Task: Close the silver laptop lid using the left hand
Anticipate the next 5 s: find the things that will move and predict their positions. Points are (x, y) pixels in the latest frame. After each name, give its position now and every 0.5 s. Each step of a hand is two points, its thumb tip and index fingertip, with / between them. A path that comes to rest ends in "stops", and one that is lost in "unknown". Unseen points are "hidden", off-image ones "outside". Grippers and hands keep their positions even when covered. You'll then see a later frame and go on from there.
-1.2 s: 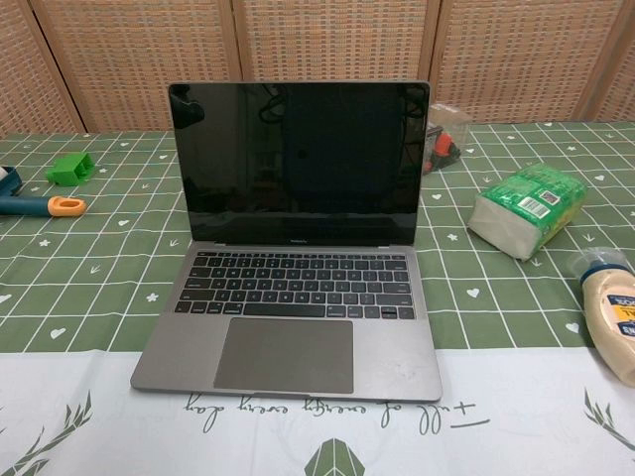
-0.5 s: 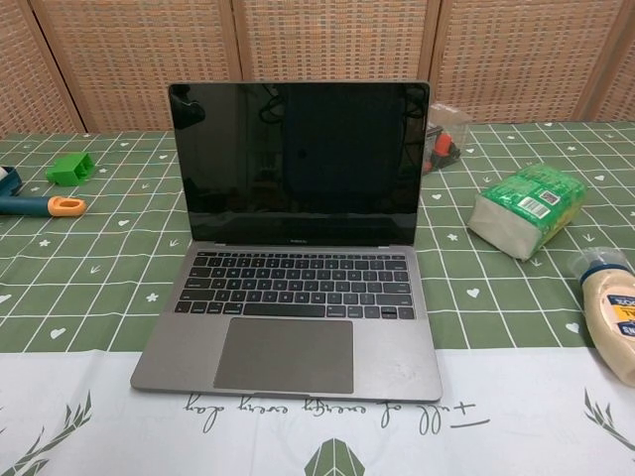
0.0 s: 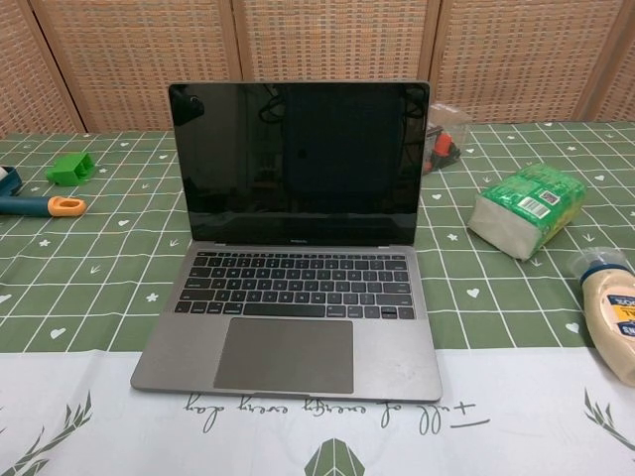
silver laptop: (295, 243) (295, 243) (295, 243) (295, 243) (295, 243) (294, 246) (293, 271) (291, 302) (289, 321) stops
five-fingered robot hand: outside (71, 90)/(143, 53) (202, 41)/(263, 34) (267, 46)/(311, 58) (286, 56)/(315, 84) (294, 56)/(313, 95) (289, 101)/(305, 146) (281, 176)/(295, 225) (276, 256)/(287, 307) (279, 296)/(286, 346) (271, 282)/(300, 295)

